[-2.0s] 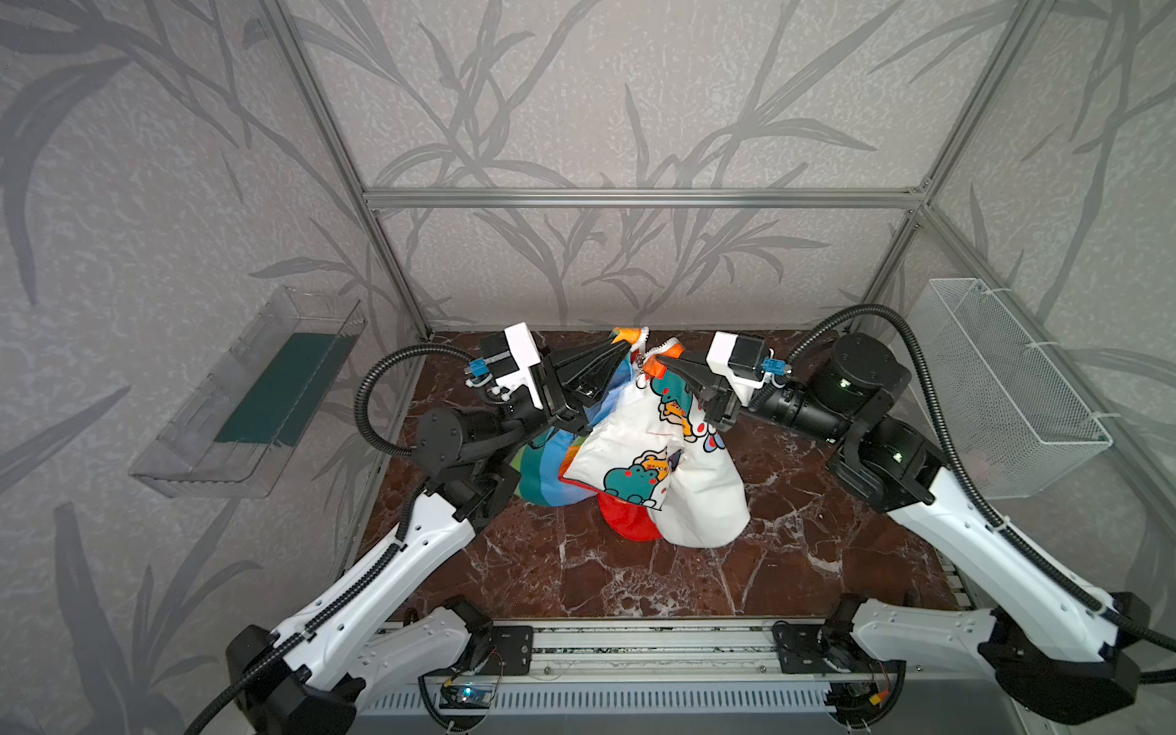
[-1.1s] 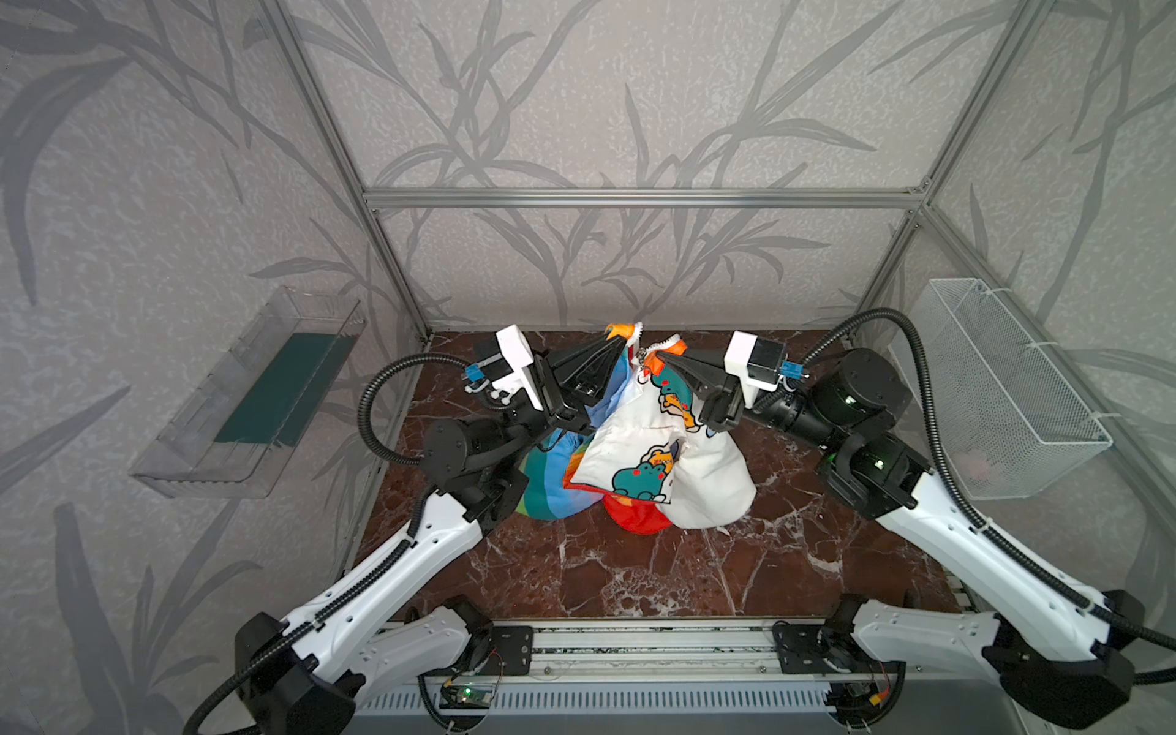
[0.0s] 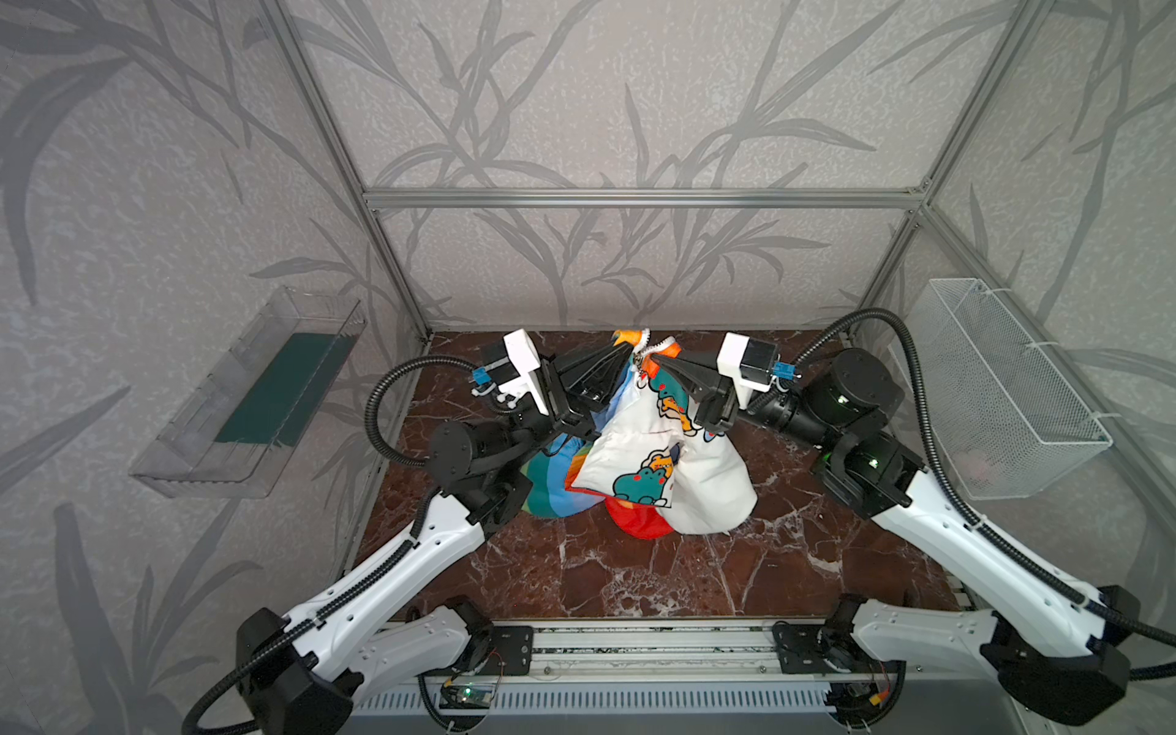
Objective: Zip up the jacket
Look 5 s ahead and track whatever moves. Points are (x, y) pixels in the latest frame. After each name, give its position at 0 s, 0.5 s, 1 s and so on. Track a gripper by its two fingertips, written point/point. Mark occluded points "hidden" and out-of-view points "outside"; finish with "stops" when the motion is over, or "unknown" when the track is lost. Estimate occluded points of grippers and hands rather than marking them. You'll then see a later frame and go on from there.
colorful hooded jacket: (638, 450) (638, 450) (638, 450) (638, 450) (638, 450) (639, 447) (642, 442) (643, 439) (647, 435) (651, 431) (654, 424)
robot's left gripper: (628, 346)/(628, 346) (625, 347)/(625, 347) (627, 348)/(627, 348) (627, 350)/(627, 350) (625, 347)/(625, 347) (624, 344)/(624, 344) (631, 344)/(631, 344) (632, 336)/(632, 336) (643, 337)/(643, 337) (644, 325)/(644, 325) (651, 315)/(651, 315)
robot's right gripper: (652, 354)/(653, 352) (654, 352)/(654, 349) (653, 352)/(654, 350) (652, 353)/(653, 350) (654, 348)/(655, 346) (652, 339)/(653, 337) (652, 334)/(653, 332) (656, 331)/(657, 329) (657, 324)/(659, 322) (665, 320)/(667, 318) (674, 313)/(675, 311)

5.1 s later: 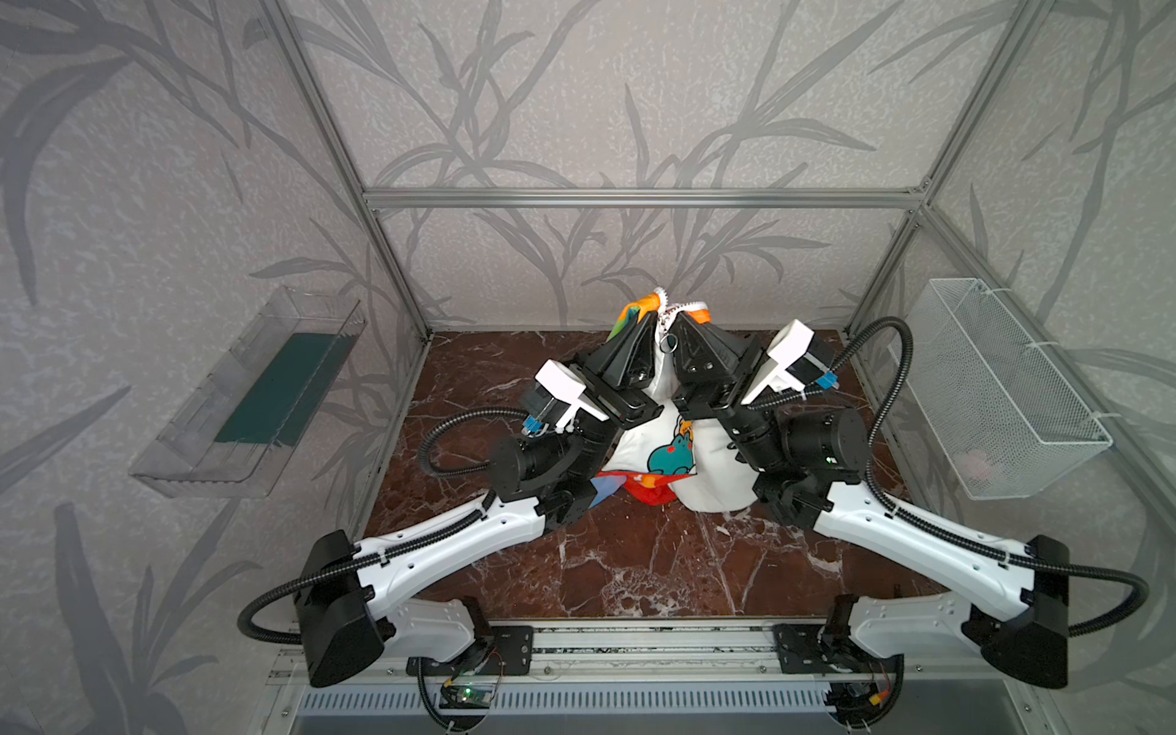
colorful hooded jacket: (654, 423) (653, 423) (649, 427) (645, 433) (637, 454) (630, 480) stops
robot's left gripper: (651, 316)/(651, 316) (645, 316)/(645, 316) (629, 307)/(629, 307) (633, 311)/(633, 311) (640, 373)/(640, 373) (636, 436)/(636, 436) (635, 448)/(635, 448) (630, 453)/(630, 453) stops
robot's right gripper: (674, 312)/(675, 311) (671, 308)/(672, 306) (664, 303)/(666, 301) (663, 292)/(664, 290) (645, 355)/(646, 353) (660, 436)/(661, 435) (673, 456)/(689, 444) (656, 507)/(671, 481) (631, 500)/(646, 478) (624, 490)/(640, 471) (621, 476)/(635, 462)

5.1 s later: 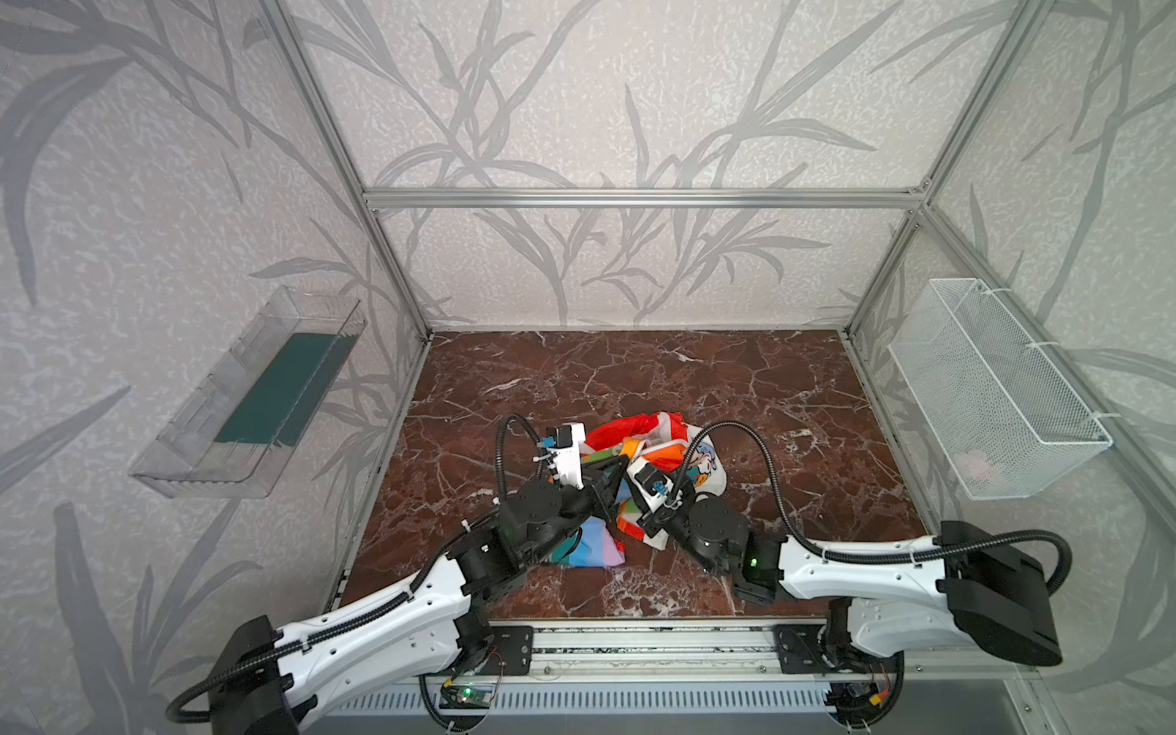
robot's left gripper: (628, 458)/(628, 458) (623, 461)/(623, 461) (619, 466)/(619, 466) (619, 468)/(619, 468) (619, 470)/(619, 470) (617, 471)/(617, 471) (618, 472)/(618, 472) (618, 476)/(618, 476) (610, 495)/(610, 495) (607, 501)/(607, 501) (593, 452)/(593, 452)
robot's right gripper: (622, 473)/(633, 463) (628, 477)/(635, 470) (628, 480)/(629, 479) (628, 481)/(629, 480) (624, 486)/(627, 481) (623, 486)/(623, 484) (624, 487)/(625, 485) (622, 491)/(623, 490) (620, 501)/(620, 500) (630, 493)/(631, 492) (654, 431)/(655, 430)

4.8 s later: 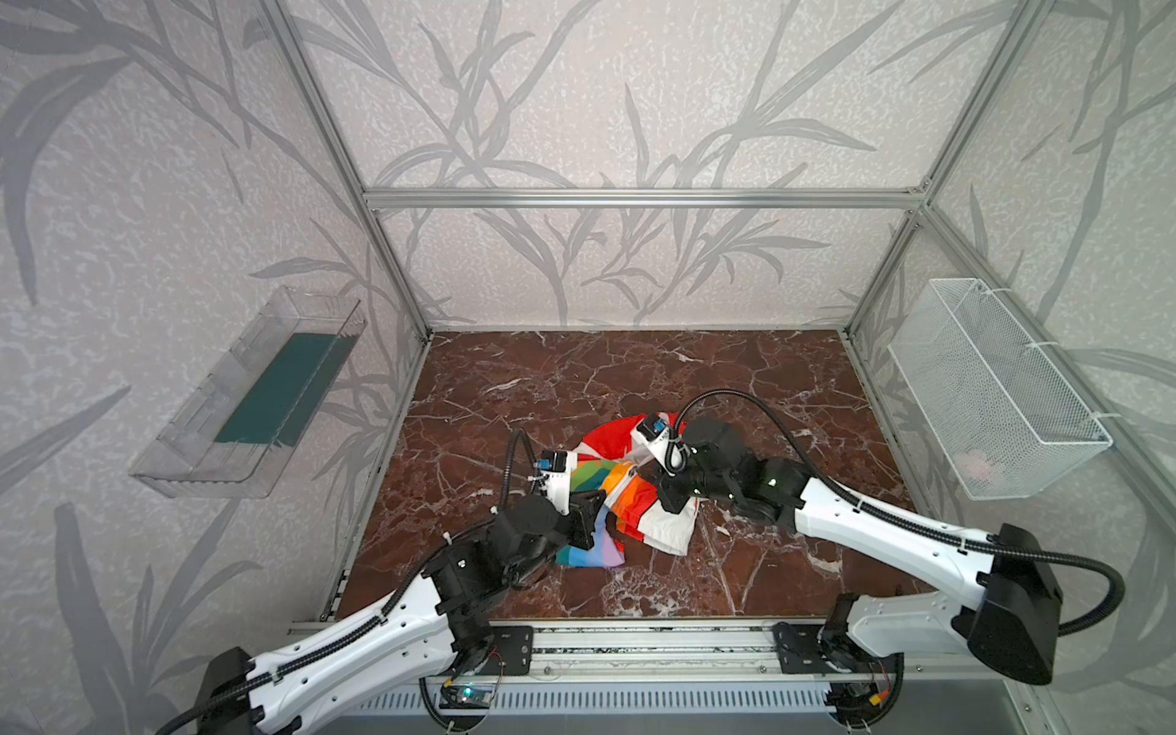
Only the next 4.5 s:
colorful hooded jacket: (630, 487) (645, 466) (660, 446) (663, 436) (647, 443) stops
robot's left gripper: (605, 492)/(605, 492) (615, 359)/(615, 359) (610, 338)/(610, 338) (563, 453)/(563, 453) (528, 452)/(528, 452) (522, 449)/(530, 450) (465, 438)/(513, 439) (455, 436)/(502, 430) stops
robot's right gripper: (641, 471)/(642, 470) (685, 353)/(686, 353) (704, 335)/(705, 334) (651, 454)/(652, 453) (679, 444)/(680, 444) (692, 445)/(715, 437) (736, 436)/(784, 424) (751, 414)/(799, 408) (761, 443)/(806, 439) (759, 429)/(805, 427)

